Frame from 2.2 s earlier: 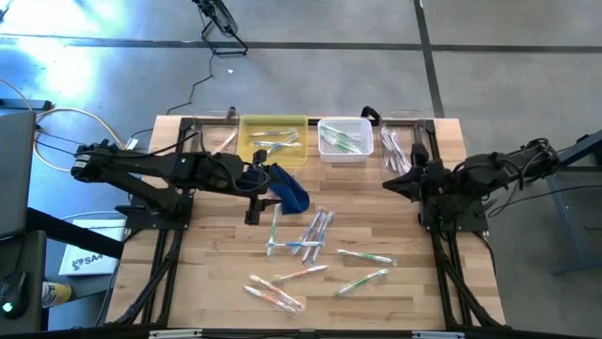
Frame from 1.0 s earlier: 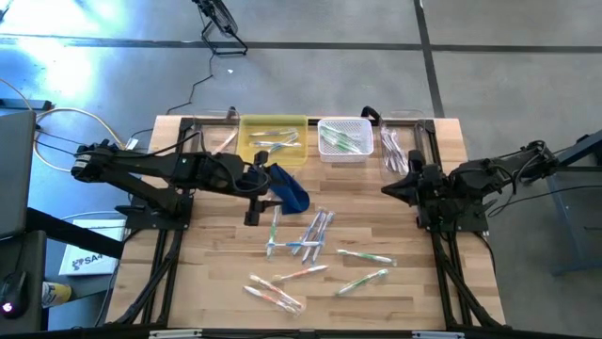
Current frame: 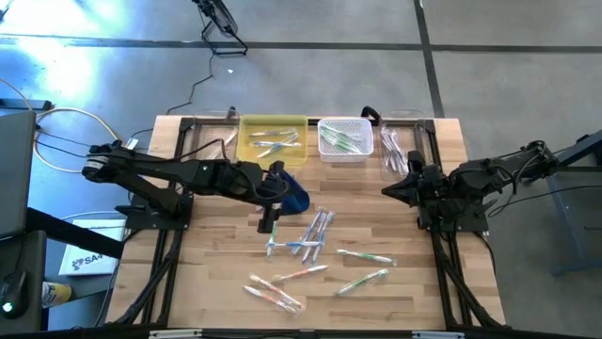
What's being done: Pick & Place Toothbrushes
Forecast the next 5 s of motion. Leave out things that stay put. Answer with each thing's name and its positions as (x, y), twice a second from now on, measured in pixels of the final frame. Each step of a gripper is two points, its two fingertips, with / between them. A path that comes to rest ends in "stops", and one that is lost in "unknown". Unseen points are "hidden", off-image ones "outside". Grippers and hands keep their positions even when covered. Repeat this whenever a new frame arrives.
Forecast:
robot's left gripper: (302, 196)/(300, 212) (303, 209)/(300, 223) (296, 225)/(293, 238) (292, 232)/(290, 244) (291, 238)/(289, 250) (288, 239)/(286, 251) (283, 239)/(280, 251) (285, 238)/(283, 250) (286, 237)/(284, 249) (289, 240)/(288, 247) (289, 244)/(288, 246)

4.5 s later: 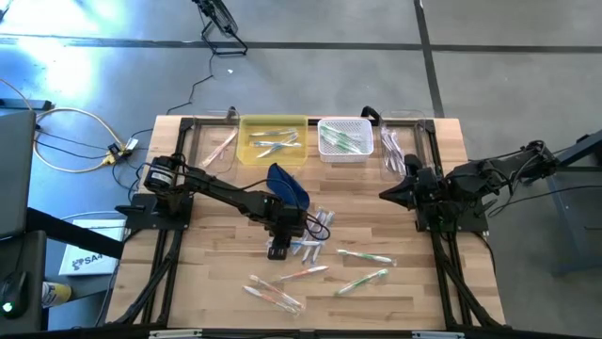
blue wrapped toothbrush: (294, 244) (294, 245) (294, 244) (293, 216) (292, 187) (284, 158) (273, 134) (273, 146) stops
robot's left gripper: (289, 240)/(288, 247) (289, 244)/(288, 246) (288, 246)/(288, 246) (290, 241)/(290, 241) (285, 204)/(285, 204) (272, 150)/(272, 150) (268, 139)/(268, 139) (268, 144)/(268, 144) (268, 139)/(269, 145) (279, 127)/(281, 133) (302, 149)/(300, 157)
robot's right gripper: (379, 195)/(379, 195) (379, 195)/(379, 195) (379, 195)/(379, 195) (380, 197)/(380, 197) (379, 197)/(379, 197) (372, 189)/(372, 189) (360, 186)/(360, 186) (358, 182)/(358, 182) stops

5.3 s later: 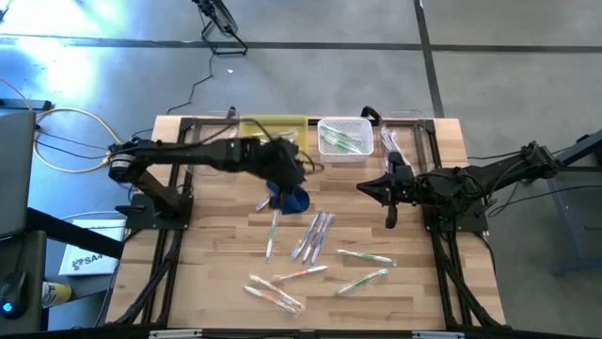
green wrapped toothbrush: (273, 233) (273, 233) (273, 233) (273, 233) (273, 233) (273, 233) (273, 233) (275, 231) (275, 229) (278, 223) (316, 190)
robot's left gripper: (305, 180)/(303, 189) (296, 193)/(296, 201) (295, 200)/(296, 208) (270, 219)/(275, 225) (266, 230)/(271, 236) (266, 235)/(277, 245) (265, 242)/(276, 251) (264, 242)/(269, 245) (262, 241)/(263, 242) (264, 232)/(265, 232) (309, 200)/(309, 200)
robot's right gripper: (357, 186)/(357, 186) (357, 193)/(357, 193) (357, 198)/(357, 198) (357, 199)/(357, 199) (357, 200)/(357, 200) (358, 201)/(358, 201) (358, 201)/(358, 201) (358, 201)/(358, 201) (359, 201)/(359, 201) (369, 194)/(369, 194) (371, 188)/(371, 188)

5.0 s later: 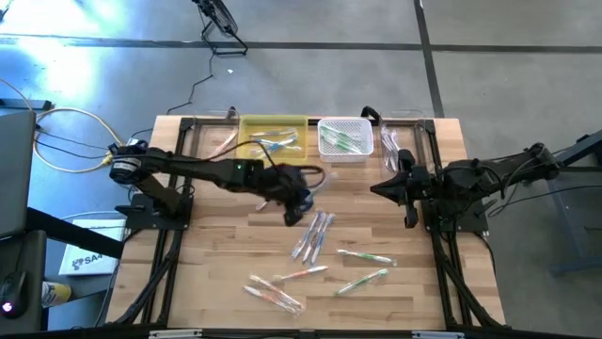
green wrapped toothbrush: (315, 191) (335, 170) (335, 173) (335, 174) (335, 174) (335, 174) (336, 174) (338, 163) (343, 147) (345, 140) (345, 140)
robot's left gripper: (306, 202)/(306, 202) (332, 182)/(332, 183) (332, 184)/(332, 185) (330, 186)/(330, 187) (330, 186)/(330, 187) (330, 186)/(330, 187) (331, 183)/(330, 189) (321, 166)/(320, 179) (301, 145)/(300, 159) (296, 142)/(294, 157) (296, 142)/(295, 157)
robot's right gripper: (371, 188)/(371, 188) (368, 175)/(368, 175) (348, 175)/(350, 166) (332, 179)/(335, 166) (332, 173)/(333, 170) (333, 170)/(333, 170) (333, 170)/(333, 169) (335, 171)/(335, 170) (343, 154)/(343, 154) (347, 128)/(348, 127) (348, 130)/(349, 129)

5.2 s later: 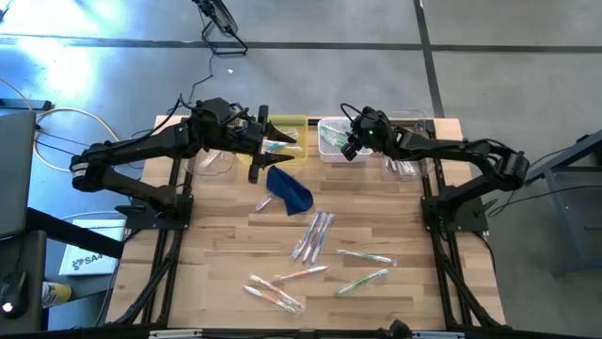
robot's left gripper: (296, 142)/(295, 157) (295, 146)/(293, 160) (294, 148)/(292, 162) (302, 161)/(301, 174) (302, 204)/(298, 218) (300, 216)/(298, 231) (303, 231)/(302, 245) (305, 234)/(305, 248) (307, 237)/(307, 250) (308, 246)/(308, 259) (308, 251)/(306, 264)
robot's right gripper: (346, 132)/(351, 127) (343, 124)/(351, 116) (347, 156)/(347, 152) (349, 176)/(349, 176) (350, 185)/(350, 185) (352, 195)/(352, 195) (357, 213)/(357, 213) (366, 224)/(366, 224) (385, 223)/(385, 223) (398, 224)/(398, 224) (396, 225)/(396, 225)

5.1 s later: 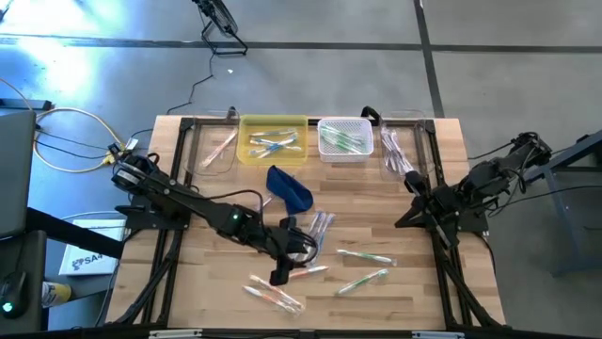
robot's left gripper: (307, 253)/(306, 266) (306, 263)/(305, 276) (311, 267)/(309, 280) (311, 267)/(309, 280) (321, 269)/(319, 283) (310, 267)/(308, 280) (292, 261)/(290, 274) (291, 270)/(289, 281) stops
robot's right gripper: (396, 225)/(396, 225) (396, 226)/(396, 226) (396, 226)/(396, 226) (396, 226)/(396, 226) (396, 225)/(396, 225) (394, 221)/(394, 221) (392, 218)/(392, 218) stops

